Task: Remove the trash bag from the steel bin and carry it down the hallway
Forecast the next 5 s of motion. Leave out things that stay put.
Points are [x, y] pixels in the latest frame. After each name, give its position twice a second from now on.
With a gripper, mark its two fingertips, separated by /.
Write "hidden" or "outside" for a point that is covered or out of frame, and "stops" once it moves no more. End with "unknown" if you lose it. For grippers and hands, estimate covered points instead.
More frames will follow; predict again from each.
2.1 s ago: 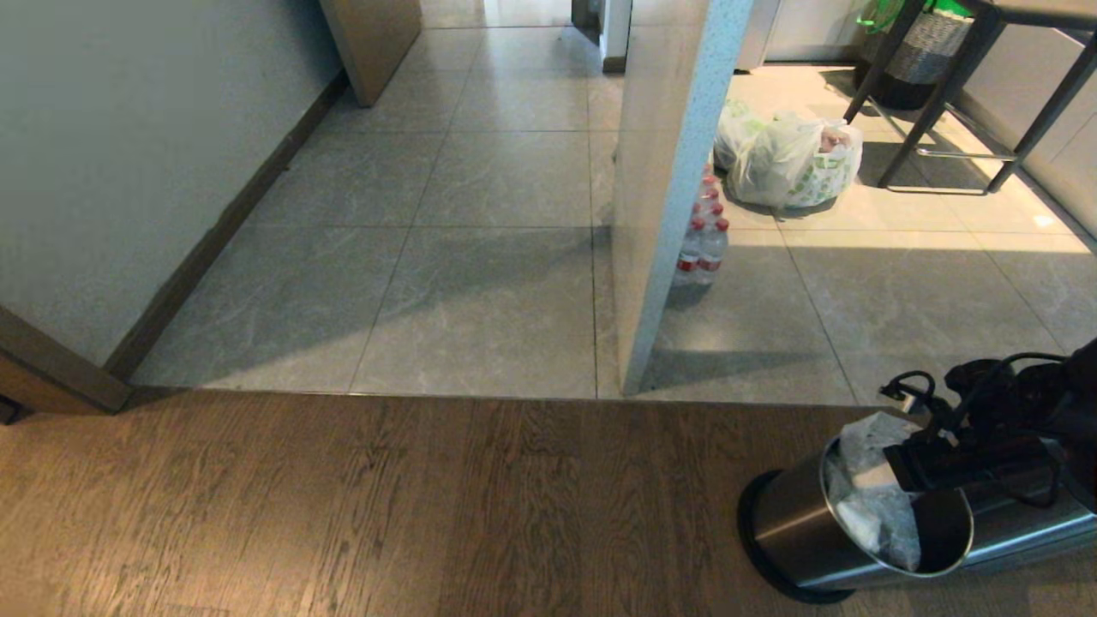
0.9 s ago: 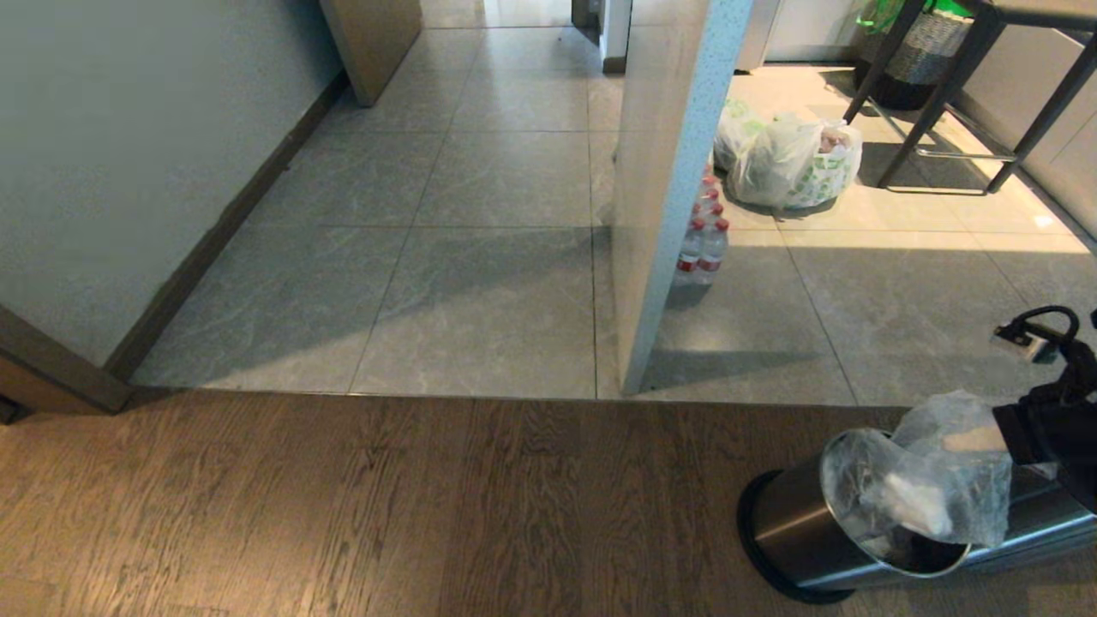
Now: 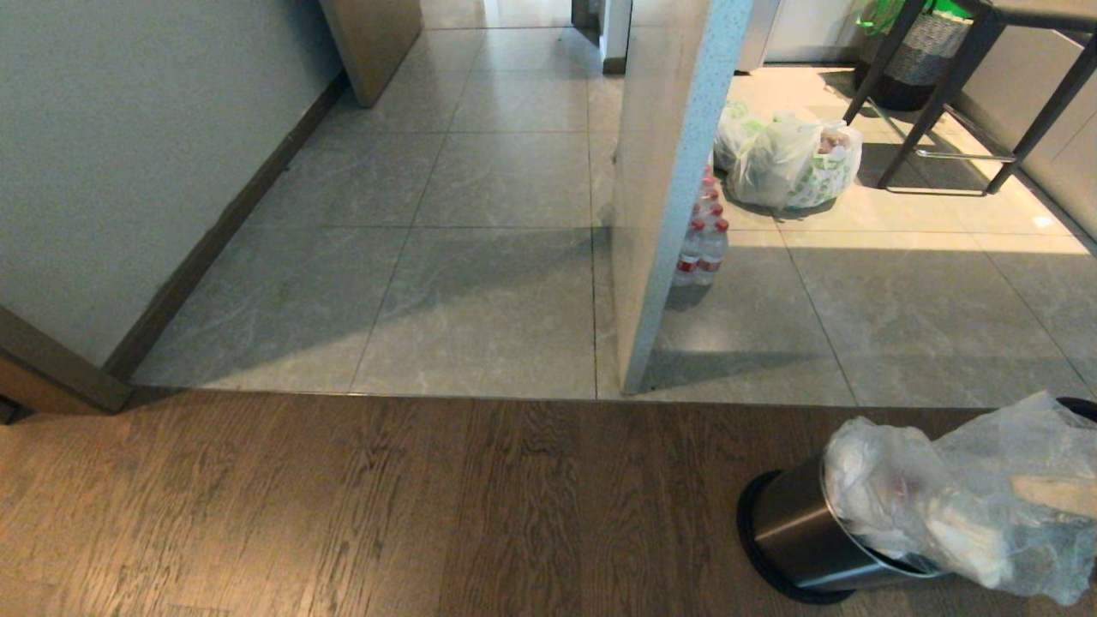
translucent white trash bag: [968, 502] [966, 529] [968, 543] [970, 544] [970, 545] [970, 545] [970, 545] [971, 547] [970, 561] [968, 581] hidden
robot's right gripper: [987, 444]/[989, 443] [995, 564]/[997, 562] outside outside outside stops

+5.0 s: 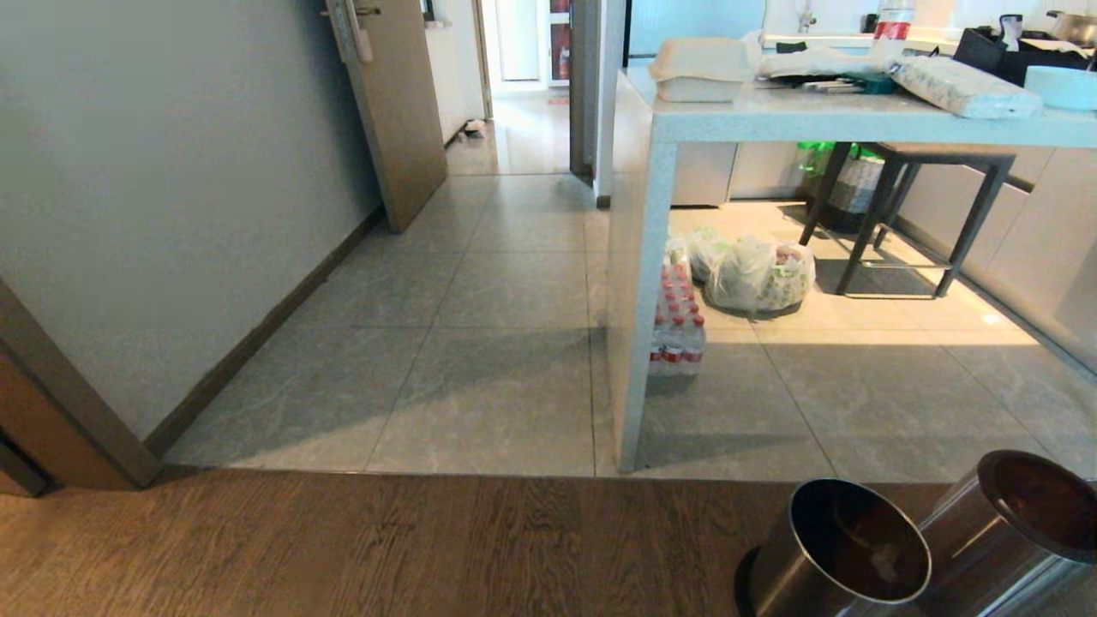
translucent white trash bag: hidden [974, 608] [977, 610] [981, 612] [986, 614] [997, 614] [985, 614] [973, 614] hidden [974, 614] [975, 614]

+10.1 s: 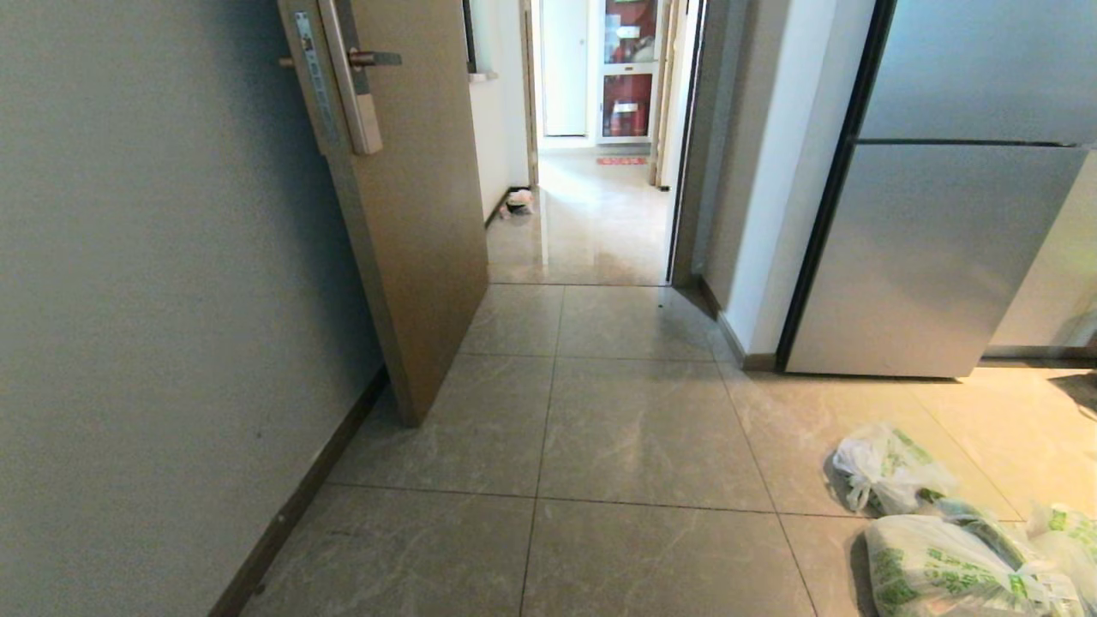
translucent white trash bag: hidden hidden hidden hidden [980, 614] [974, 613] [962, 612] [954, 612] [960, 613] [966, 613] [979, 614]

